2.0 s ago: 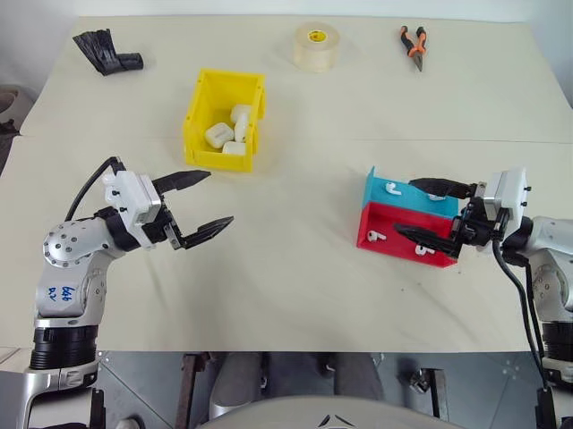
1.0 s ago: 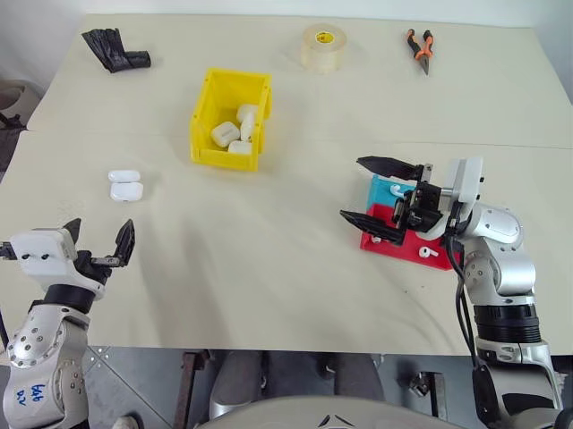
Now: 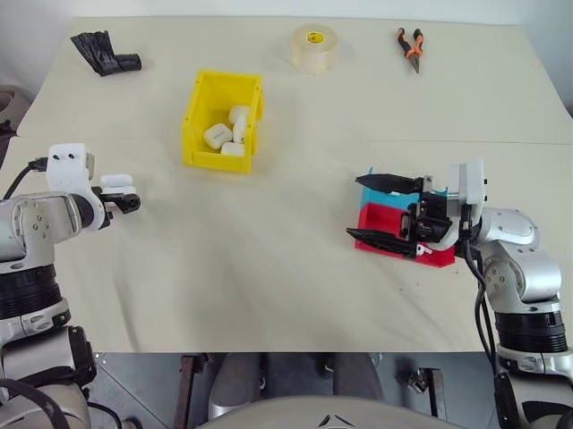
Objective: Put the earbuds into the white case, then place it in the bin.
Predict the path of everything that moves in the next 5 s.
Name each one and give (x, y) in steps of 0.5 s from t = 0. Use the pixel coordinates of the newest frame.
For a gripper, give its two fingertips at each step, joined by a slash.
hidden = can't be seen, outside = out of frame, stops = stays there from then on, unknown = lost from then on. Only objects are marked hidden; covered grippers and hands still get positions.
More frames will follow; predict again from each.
white earbud case: (118, 189) (119, 189) (185, 195) (268, 202) (338, 222) (344, 238) (346, 237) (345, 236) (344, 235) (339, 230) (336, 228)
white earbud: (422, 249) (422, 249) (423, 250) (424, 250) (425, 250) (427, 251) (432, 253) (429, 251) (429, 251) (427, 242) (380, 190)
left gripper: (101, 193)/(138, 201) (104, 189)/(138, 198) (173, 190)/(203, 209) (260, 191)/(284, 224) (331, 205)/(349, 250) (338, 220)/(353, 266) (340, 219)/(355, 265) (339, 218)/(355, 264) (338, 217)/(354, 264) (335, 213)/(350, 259) (331, 214)/(346, 259)
right gripper: (355, 179)/(346, 229) (354, 178)/(342, 226) (393, 191)/(376, 237) (441, 208)/(418, 251) (488, 232)/(457, 269) (468, 230)/(446, 266) (433, 234)/(423, 266) (424, 241)/(420, 260) (419, 246)/(416, 257) (422, 235)/(418, 248) (377, 181)/(369, 194)

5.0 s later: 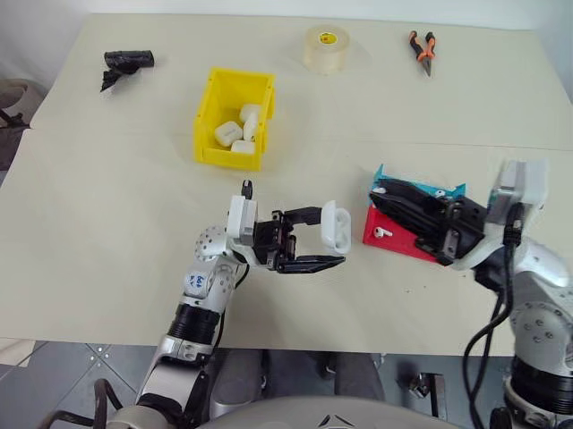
white earbud case: (336, 228) (336, 222) (335, 214) (337, 211) (323, 212) (315, 203) (318, 210) (329, 220) (332, 219) stops
white earbud: (380, 190) (349, 188) (344, 192) (345, 199) (329, 202) (319, 191) (322, 199) (333, 210) (336, 208) stops
left gripper: (331, 214)/(346, 259) (330, 210)/(346, 253) (330, 204)/(346, 245) (331, 202)/(346, 242) (318, 200)/(335, 241) (309, 191)/(328, 231) (312, 198)/(330, 239) (324, 206)/(340, 249) (327, 205)/(344, 249) (326, 204)/(343, 247) (325, 202)/(343, 244)
right gripper: (377, 181)/(369, 194) (346, 177)/(339, 189) (343, 181)/(335, 194) (346, 189)/(338, 203) (415, 183)/(394, 217) (480, 198)/(452, 228) (456, 164)/(433, 198) (438, 170)/(429, 202) (435, 177)/(433, 205) (433, 180)/(432, 200) (430, 183)/(430, 195)

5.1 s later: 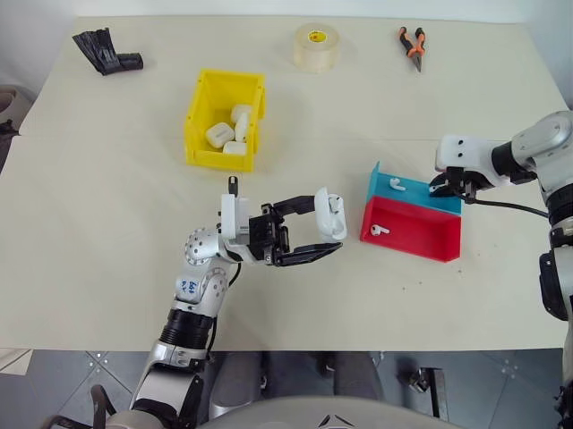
white earbud case: (330, 215) (334, 206) (337, 196) (340, 195) (341, 196) (338, 194) (328, 192) (328, 190) (328, 188) (317, 188) (313, 195)
white earbud: (334, 204) (339, 195) (341, 186) (344, 185) (345, 186) (341, 184) (332, 181) (333, 180) (333, 178) (321, 177) (317, 184)
white earbud: (436, 189) (399, 171) (365, 191) (354, 195) (350, 202) (345, 215) (333, 216) (307, 240) (282, 264) (259, 278) (259, 278)
left gripper: (325, 202)/(343, 244) (329, 193)/(346, 235) (331, 186)/(348, 226) (333, 186)/(350, 226) (335, 186)/(351, 227) (332, 184)/(348, 224) (322, 182)/(339, 219) (323, 180)/(338, 217) (324, 178)/(336, 214) (313, 178)/(328, 213) (308, 185)/(325, 221)
right gripper: (430, 184)/(430, 194) (397, 163)/(394, 173) (365, 180)/(364, 189) (355, 184)/(353, 193) (350, 186)/(349, 195) (354, 180)/(352, 188) (386, 170)/(384, 176) (366, 185)/(365, 191) (347, 199)/(345, 205) (366, 201)/(363, 207) (386, 177)/(377, 195)

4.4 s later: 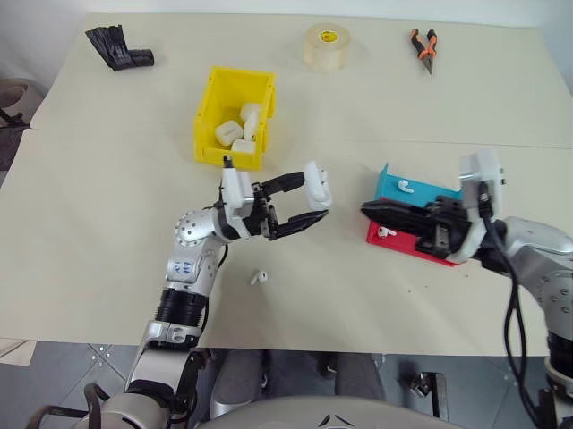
white earbud case: (318, 187) (314, 194) (310, 201) (313, 206) (315, 205) (315, 203) (315, 202) (315, 202) (315, 202) (318, 202) (328, 194)
white earbud: (322, 176) (318, 183) (313, 190) (317, 195) (318, 194) (318, 192) (319, 191) (319, 191) (319, 191) (322, 191) (333, 183)
white earbud: (405, 187) (404, 186) (403, 186) (400, 185) (392, 180) (390, 179) (389, 177) (389, 176) (389, 174) (397, 154) (358, 174)
left gripper: (313, 177)/(329, 211) (309, 184)/(325, 220) (305, 191)/(322, 228) (308, 196)/(326, 235) (309, 195)/(329, 233) (309, 193)/(329, 231) (310, 192)/(329, 231) (310, 192)/(329, 231) (310, 192)/(329, 231) (312, 192)/(331, 231) (322, 184)/(339, 224)
right gripper: (362, 206)/(361, 210) (382, 182)/(374, 197) (403, 157)/(387, 185) (407, 146)/(389, 178) (404, 156)/(392, 189) (392, 163)/(386, 190) (388, 169)/(386, 183) (387, 169)/(385, 182) (385, 170)/(384, 181) (397, 147)/(392, 160) (359, 164)/(353, 176)

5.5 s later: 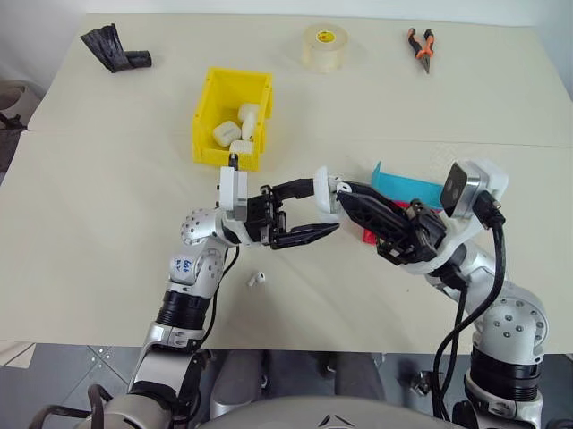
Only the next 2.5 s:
white earbud case: (329, 194) (332, 198) (323, 193) (324, 223) (322, 223) (237, 174)
white earbud: (341, 191) (341, 201) (330, 205) hidden hidden hidden
left gripper: (323, 186)/(339, 225) (328, 189)/(342, 229) (317, 186)/(333, 225) (324, 206)/(324, 244) (321, 206)/(323, 245) (227, 166)/(253, 191)
right gripper: (342, 182)/(337, 195) (341, 193)/(337, 206) (357, 189)/(354, 211) (332, 210)/(331, 215) (343, 230)/(343, 233) (406, 167)/(386, 201)

